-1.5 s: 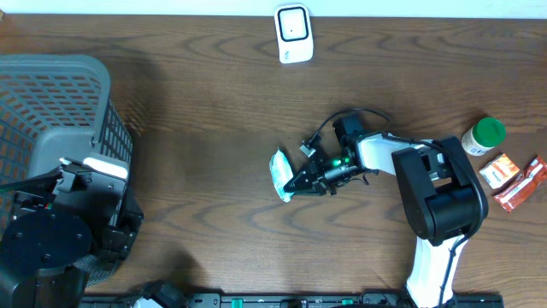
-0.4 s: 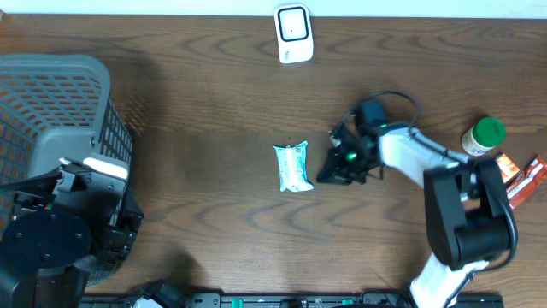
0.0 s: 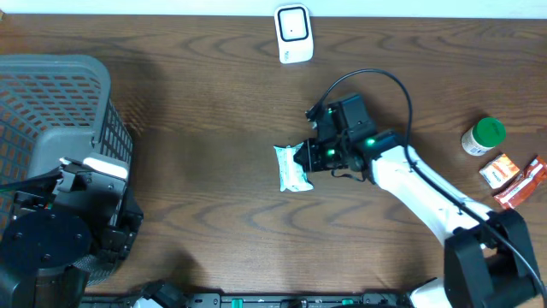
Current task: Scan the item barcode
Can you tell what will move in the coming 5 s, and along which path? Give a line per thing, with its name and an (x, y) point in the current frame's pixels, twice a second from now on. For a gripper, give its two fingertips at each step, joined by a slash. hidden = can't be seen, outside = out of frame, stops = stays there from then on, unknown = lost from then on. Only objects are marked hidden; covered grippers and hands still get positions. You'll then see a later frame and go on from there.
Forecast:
light teal wipes packet: (293, 167) (294, 168) (295, 170) (296, 175) (302, 199) (318, 228) (319, 228) (318, 223) (318, 196) (317, 172) (318, 171)
robot's right gripper: (293, 159)/(293, 159) (292, 175)/(292, 175) (288, 157)/(288, 157) (286, 137)/(286, 137) (278, 181)/(278, 181) (289, 214)/(293, 212) (282, 238)/(282, 238) (320, 254)/(320, 254) (322, 196)/(322, 196) (296, 185)/(334, 187) (325, 146)/(354, 145)

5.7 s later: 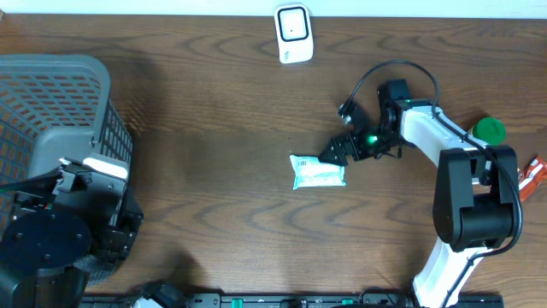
light teal wipes packet: (318, 171) (302, 181) (295, 187) (294, 181) (296, 169) (303, 141) (324, 52) (339, 55) (320, 79) stops
robot's right gripper: (320, 162)/(342, 155) (310, 170)/(318, 167) (313, 180)/(313, 180) (313, 166)/(313, 166) (312, 158)/(312, 158) (322, 125)/(322, 125) (340, 39)/(340, 39) (345, 12)/(345, 12) (315, 57)/(350, 35) (294, 89)/(320, 63) (297, 87)/(323, 63)

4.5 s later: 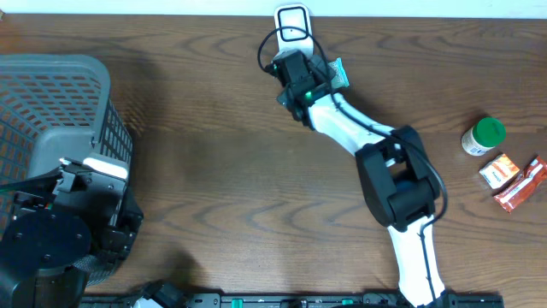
light teal wipes packet: (321, 77) (321, 77) (321, 77) (324, 81) (317, 107) (305, 132) (305, 132) (305, 132) (306, 134) (302, 131) (298, 120)
robot's right gripper: (294, 90)/(319, 64) (297, 88)/(323, 64) (298, 90)/(325, 76) (308, 86)/(308, 86) (294, 123)/(294, 123) (289, 114)/(313, 109) (285, 171)/(316, 148) (289, 154)/(317, 129) (309, 135)/(309, 135) (285, 155)/(285, 155) (307, 127)/(307, 127)

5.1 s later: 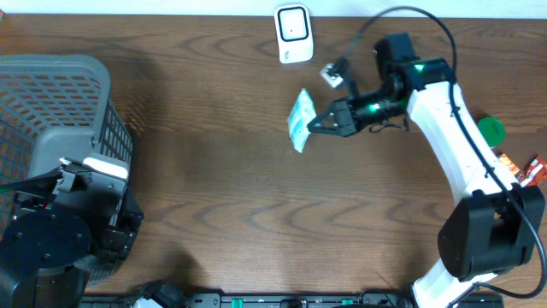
light teal wipes packet: (302, 121) (309, 137) (314, 158) (317, 169) (305, 174) (288, 180) (288, 181) (288, 181) (287, 178) (292, 174) (294, 152)
robot's right gripper: (311, 126)/(311, 126) (326, 135)/(326, 135) (320, 170)/(320, 170) (326, 169)/(347, 175) (317, 160)/(333, 165) (313, 176)/(313, 176) (314, 174)/(346, 162) (294, 192)/(316, 161) (292, 192)/(309, 164) (298, 179)/(298, 179) (306, 146)/(307, 145)

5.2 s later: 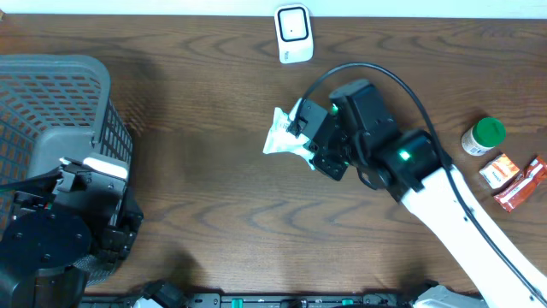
light teal wipes packet: (292, 137) (295, 115) (311, 50) (311, 27) (320, 26) (312, 41) (306, 37) (300, 29) (305, 14) (309, 13) (302, 11)
robot's right gripper: (307, 143)/(308, 141) (314, 107)/(315, 105) (330, 19)/(331, 18) (318, 24)/(317, 23) (331, 18)/(330, 17) (317, 35)/(316, 34) (308, 44)/(307, 42) (308, 22)/(307, 20) (309, 9)/(308, 8) (317, 2)/(316, 0) outside

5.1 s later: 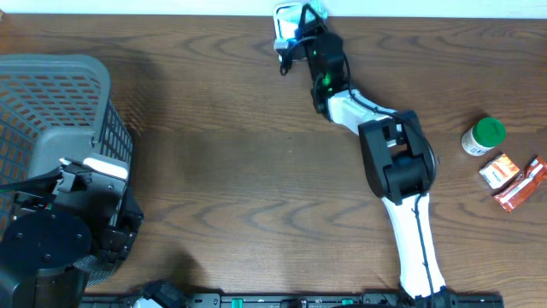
light teal wipes packet: (301, 10) (300, 13) (309, 36) (335, 55) (405, 81) (527, 133) (536, 164) (544, 188) stops
robot's right gripper: (308, 8)/(307, 7) (307, 13)/(306, 12) (309, 28)/(307, 26) (324, 30)/(324, 27) (422, 77)/(424, 75) (541, 145)/(543, 146) (531, 164)/outside (545, 103)/outside (413, 236)/(473, 218) (426, 249)/(492, 236) outside/(536, 304)

